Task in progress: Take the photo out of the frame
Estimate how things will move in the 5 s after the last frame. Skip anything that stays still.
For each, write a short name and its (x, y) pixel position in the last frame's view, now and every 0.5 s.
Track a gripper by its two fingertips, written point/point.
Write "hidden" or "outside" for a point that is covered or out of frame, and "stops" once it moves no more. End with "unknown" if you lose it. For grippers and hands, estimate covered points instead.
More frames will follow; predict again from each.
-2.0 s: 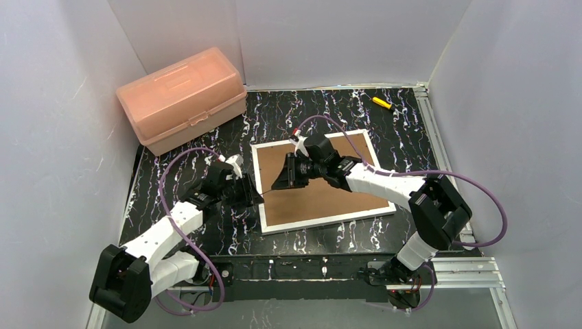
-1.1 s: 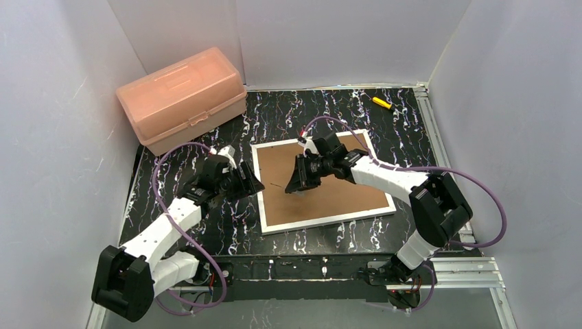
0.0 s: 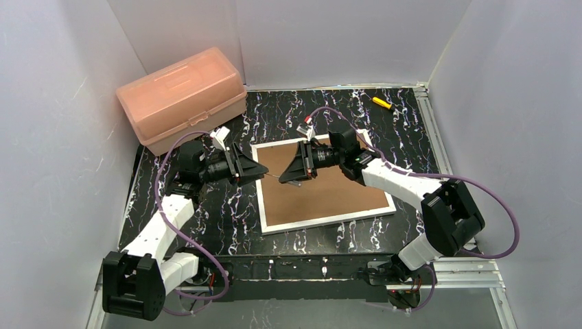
thin clear-handled screwdriver: (284, 180) (284, 181) (283, 180) (286, 173) (287, 171) (287, 171) (287, 172) (290, 169) (294, 163) (287, 164) (283, 164)
robot's left gripper: (264, 175)/(267, 170) (268, 172)/(269, 172) (269, 172)/(269, 172) (266, 167)/(266, 167) (266, 166)/(266, 166) (266, 167)/(266, 167) (266, 174)/(266, 166) (251, 177)/(259, 168) (248, 185)/(258, 180) (250, 181)/(257, 178) (250, 178)/(255, 175)
robot's right gripper: (280, 179)/(281, 180) (279, 179)/(280, 180) (277, 178)/(282, 183) (279, 180)/(286, 178) (278, 174)/(283, 171) (280, 171)/(282, 170) (283, 172)/(284, 171) (294, 166)/(295, 166) (291, 161)/(293, 161) (285, 163)/(286, 163) (281, 163)/(282, 163)

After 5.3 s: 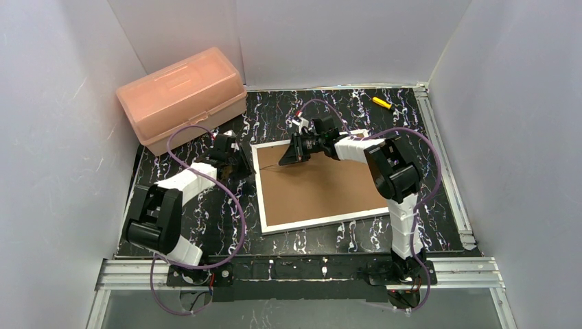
thin clear-handled screwdriver: (281, 164) (282, 163) (283, 162) (283, 163) (282, 163) (281, 163) (281, 164) (281, 163) (279, 162) (274, 157) (267, 152)
robot's right gripper: (280, 163)/(281, 163) (280, 162)/(281, 162) (282, 161)/(283, 161) (282, 162)/(283, 162) (281, 163)/(282, 163) (280, 164)/(281, 164) (280, 164)/(281, 164) (279, 164)/(280, 164) (276, 161)/(277, 161) (271, 159)/(273, 159) (263, 153)/(265, 153)

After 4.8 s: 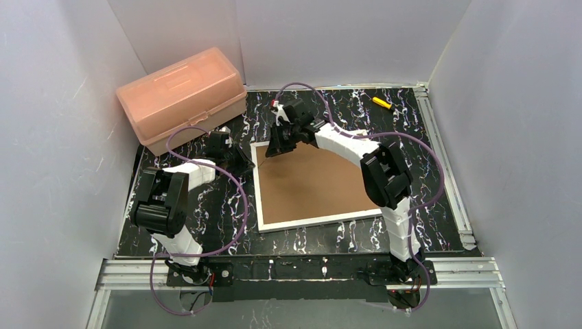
thin clear-handled screwdriver: (269, 154) (262, 149) (248, 153) (258, 158) (278, 162) (293, 165) (286, 166) (286, 183) (290, 199) (290, 202) (289, 204)
robot's left gripper: (255, 166)/(256, 165) (255, 166)/(256, 165) (254, 166)/(255, 166) (254, 177)/(261, 172) (253, 178)/(264, 171) (268, 180)/(280, 181) (282, 184)/(285, 187) (277, 198)/(277, 198) (278, 214)/(278, 214) stops
robot's right gripper: (265, 155)/(267, 154) (259, 151)/(261, 150) (239, 152)/(241, 151) (252, 156)/(254, 156) (286, 152)/(289, 151) (288, 155)/(290, 154) (277, 159)/(279, 159) (277, 177)/(287, 174) (284, 194)/(289, 189) (285, 202)/(289, 197) (284, 206)/(285, 205)

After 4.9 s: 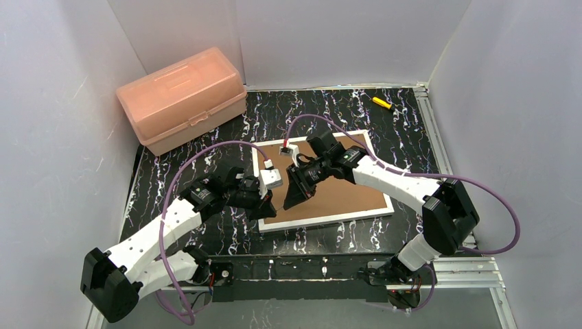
white picture frame with brown backing: (317, 178) (317, 178) (317, 178) (317, 178) (317, 178) (317, 178) (311, 178) (299, 179) stops
thin clear-handled screwdriver: (289, 204) (298, 190) (340, 164) (361, 156) (365, 157) (364, 158) (363, 160) (361, 163) (359, 164) (340, 176) (323, 183)
robot's left gripper: (277, 215)/(277, 215) (273, 203)/(276, 210) (240, 187)/(266, 192) (238, 193)/(263, 189) (242, 197)/(259, 192) (247, 196)/(264, 192) (240, 192)/(251, 187) (219, 193)/(235, 182) (231, 193)/(249, 181) (275, 187)/(290, 187) (295, 184)/(303, 191)
robot's right gripper: (284, 206)/(285, 205) (290, 196)/(292, 195) (334, 162)/(338, 162) (369, 160)/(373, 160) (374, 159)/(378, 160) (370, 159)/(374, 159) (369, 160)/(372, 161) (360, 165)/(364, 166) (356, 165)/(359, 165) (333, 177)/(336, 178) (317, 185)/(320, 185)

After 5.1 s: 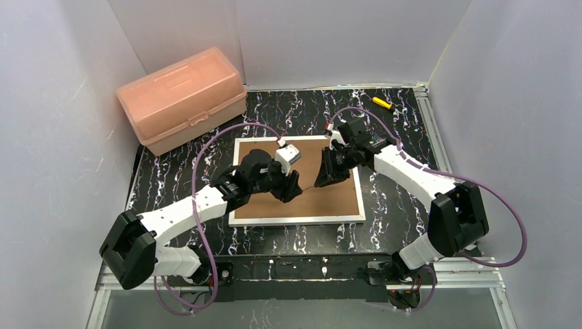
thin clear-handled screwdriver: (320, 184) (312, 184) (305, 185) (295, 170) (282, 150) (276, 138) (274, 138) (273, 140) (271, 142) (275, 148) (280, 155)
robot's left gripper: (296, 184)/(303, 191) (305, 187)/(307, 190) (305, 191)/(305, 191) (301, 176)/(301, 176) (283, 151)/(283, 151) (283, 141)/(283, 141) (280, 142)/(280, 142) (279, 144)/(279, 144) (276, 149)/(276, 143) (265, 159)/(270, 145) (265, 168)/(271, 158)
robot's right gripper: (316, 184)/(318, 185) (306, 185)/(308, 185) (303, 173)/(312, 172) (300, 161)/(314, 157) (298, 169)/(307, 162) (288, 160)/(293, 155) (281, 156)/(286, 153) (281, 154)/(288, 151) (284, 153)/(284, 153) (307, 150)/(307, 150) (305, 159)/(305, 159)

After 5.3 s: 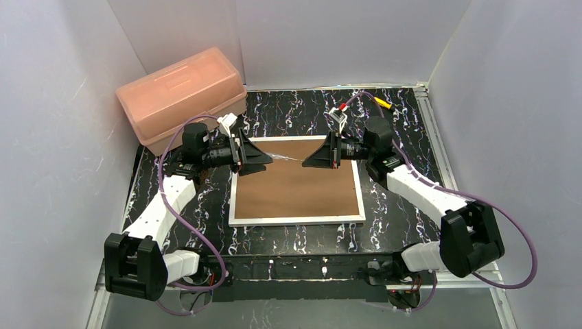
white picture frame with brown backing: (296, 179) (296, 179) (296, 179) (296, 179) (296, 179) (296, 179) (294, 179) (290, 177) (286, 176) stops
thin clear-handled screwdriver: (283, 158) (276, 165) (267, 172) (266, 172) (271, 176) (290, 187) (305, 192) (309, 189) (313, 187) (317, 187) (321, 187)
robot's left gripper: (266, 168)/(271, 160) (268, 169)/(271, 165) (269, 172)/(271, 170) (270, 174)/(270, 173) (271, 175)/(271, 175) (295, 196)/(296, 196) (313, 194)/(315, 194) (318, 189)/(319, 188) (323, 190)/(324, 189) stops
robot's right gripper: (303, 163)/(303, 163) (291, 176)/(291, 176) (286, 174)/(286, 174) (285, 174)/(285, 174) (291, 167)/(291, 169) (339, 156)/(352, 160) (353, 184)/(367, 189) (341, 185)/(351, 189) (347, 184)/(349, 185) stops

